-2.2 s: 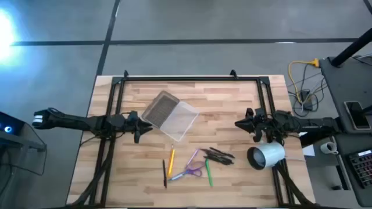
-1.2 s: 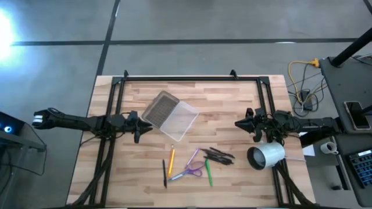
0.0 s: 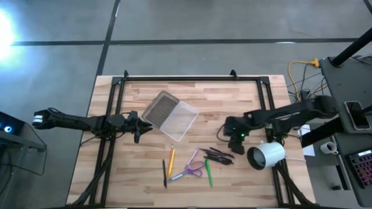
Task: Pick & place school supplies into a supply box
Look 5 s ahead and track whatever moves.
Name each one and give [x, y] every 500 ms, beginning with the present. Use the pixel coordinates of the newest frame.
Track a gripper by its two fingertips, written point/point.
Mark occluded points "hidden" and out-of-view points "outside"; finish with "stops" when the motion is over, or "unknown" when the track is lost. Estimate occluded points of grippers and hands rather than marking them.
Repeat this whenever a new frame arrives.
black pen: [222, 153] [222, 153] [223, 153] [227, 152] [216, 135] [190, 116] [177, 119] stops
robot's left gripper: [152, 127]/[153, 129] [152, 127]/[153, 129] [152, 127]/[153, 129] [152, 127]/[153, 129] [152, 127]/[153, 129] [152, 127]/[153, 129] [153, 125]/[154, 128] [154, 133]/[154, 134] [155, 139]/[157, 139] [161, 161]/[167, 162] [160, 164]/[166, 164]
robot's right gripper: [228, 148]/[228, 147] [218, 150]/[218, 146] [217, 149]/[218, 146] [220, 147]/[222, 143] [208, 130]/[208, 129] [186, 108]/[187, 108] [176, 112]/[179, 113] [194, 107]/[201, 103] [220, 113]/[226, 108] [227, 115]/[232, 110] [225, 117]/[230, 112]

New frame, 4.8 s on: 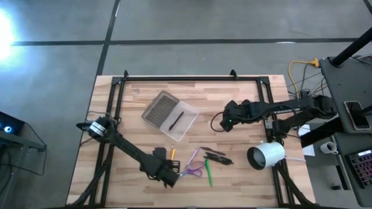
black pen: [164, 174] [164, 174] [170, 156] [176, 138] [181, 123] [183, 124] stops
black pen: [213, 151] [213, 151] [213, 151] [213, 151] [213, 151] [213, 151] [213, 151] hidden hidden hidden [183, 122]
robot's left gripper: [160, 163]/[167, 163] [163, 166]/[164, 166] [168, 142]/[169, 142] [181, 107]/[182, 108] [177, 112]/[181, 116] [169, 125]/[173, 129] [154, 125]/[158, 129] [149, 124]/[152, 128] [152, 130]/[156, 133] [159, 142]/[163, 144] [165, 150]/[171, 152]
robot's right gripper: [227, 117]/[232, 112] [224, 116]/[230, 112] [226, 114]/[231, 109] [227, 117]/[232, 113] [222, 132]/[226, 127] [218, 154]/[219, 148] [213, 154]/[213, 151] [198, 135]/[198, 135] [185, 120]/[185, 119] [183, 121]/[181, 117] [199, 119]/[200, 111]

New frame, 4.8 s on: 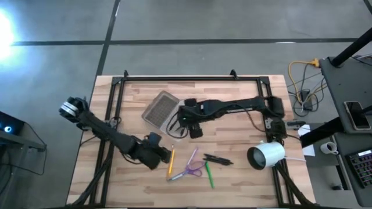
orange pencil: [170, 160] [169, 162] [168, 163] [166, 164] [166, 164] [166, 164] [171, 154] [178, 137] [185, 121] stops
yellow pen: [171, 162] [171, 162] [171, 162] [171, 162] [180, 162] [186, 161] stops
robot's left gripper: [165, 149]/[170, 151] [169, 146]/[174, 146] [167, 147]/[172, 148] [165, 152]/[168, 153] [166, 159]/[171, 160] [162, 161]/[163, 161] [174, 147]/[174, 147] [182, 112]/[182, 112] [178, 115]/[178, 115] [180, 116]/[180, 116] [187, 114]/[187, 114]
robot's right gripper: [189, 123]/[188, 115] [215, 122]/[217, 114] [219, 126]/[222, 119] [217, 125]/[220, 118] [216, 125]/[219, 118] [217, 124]/[220, 117] [219, 119]/[223, 112] [226, 121]/[230, 115] stops

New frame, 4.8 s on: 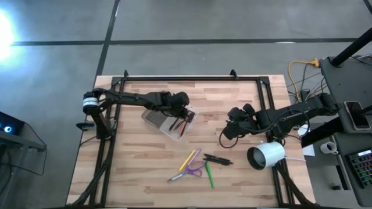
black pen: [183, 122] [182, 122] [182, 122] [180, 122] [177, 121] [174, 120] [173, 120] hidden [173, 120] stops
robot's left gripper: [187, 114]/[187, 114] [186, 116]/[186, 116] [187, 122]/[187, 122] [188, 116]/[192, 118] [189, 116]/[193, 117] [181, 116]/[185, 117] [180, 116]/[183, 117] [173, 132]/[177, 134] [161, 148]/[164, 150] [156, 154]/[158, 157] [160, 154]/[163, 157]
robot's right gripper: [226, 121]/[231, 116] [226, 121]/[230, 116] [224, 121]/[229, 117] [223, 121]/[228, 117] [224, 122]/[229, 117] [226, 122]/[230, 118] [222, 129]/[225, 124] [208, 147]/[208, 140] [201, 166]/[200, 160] [197, 173]/[196, 167] [196, 172]/[195, 167]

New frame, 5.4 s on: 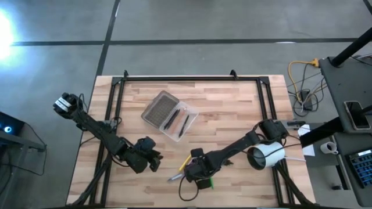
yellow pen: [187, 160] [187, 159] [184, 157] [183, 157] stops
purple scissors: [188, 171] [188, 170] [188, 148] [186, 130] [183, 122] stops
robot's left gripper: [161, 154]/[163, 156] [161, 153]/[163, 156] [160, 147]/[162, 149] [153, 136]/[156, 139] [150, 138]/[152, 141] [149, 140]/[151, 143] [148, 140]/[150, 143] [150, 145]/[152, 147] stops
robot's right gripper: [196, 172]/[195, 167] [196, 171]/[196, 170] [193, 156]/[194, 155] [174, 131]/[175, 132] [173, 125]/[175, 126] [172, 126]/[177, 128] [185, 146]/[190, 141] [201, 160]/[198, 153] [197, 158]/[194, 152] [196, 157]/[196, 157] [186, 141]/[187, 141]

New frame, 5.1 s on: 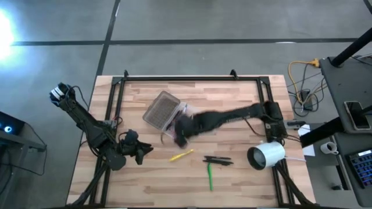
light purple pen: hidden hidden [180, 124] [183, 126] [189, 128] stops
robot's left gripper: [151, 146]/[153, 148] [151, 146]/[153, 149] [151, 146]/[153, 149] [151, 146]/[153, 148] [152, 146]/[153, 149] [152, 148]/[154, 150] [152, 148]/[154, 150] [152, 149]/[154, 151] [153, 154]/[154, 156] stops
robot's right gripper: [183, 131]/[184, 131] [179, 121]/[181, 121] [182, 122]/[188, 122] [182, 112]/[187, 112] [179, 116]/[183, 116] [178, 113]/[180, 113] [184, 136]/[184, 131] [185, 162]/[183, 155] [181, 155]/[180, 149] [182, 157]/[181, 152] [184, 156]/[184, 156]

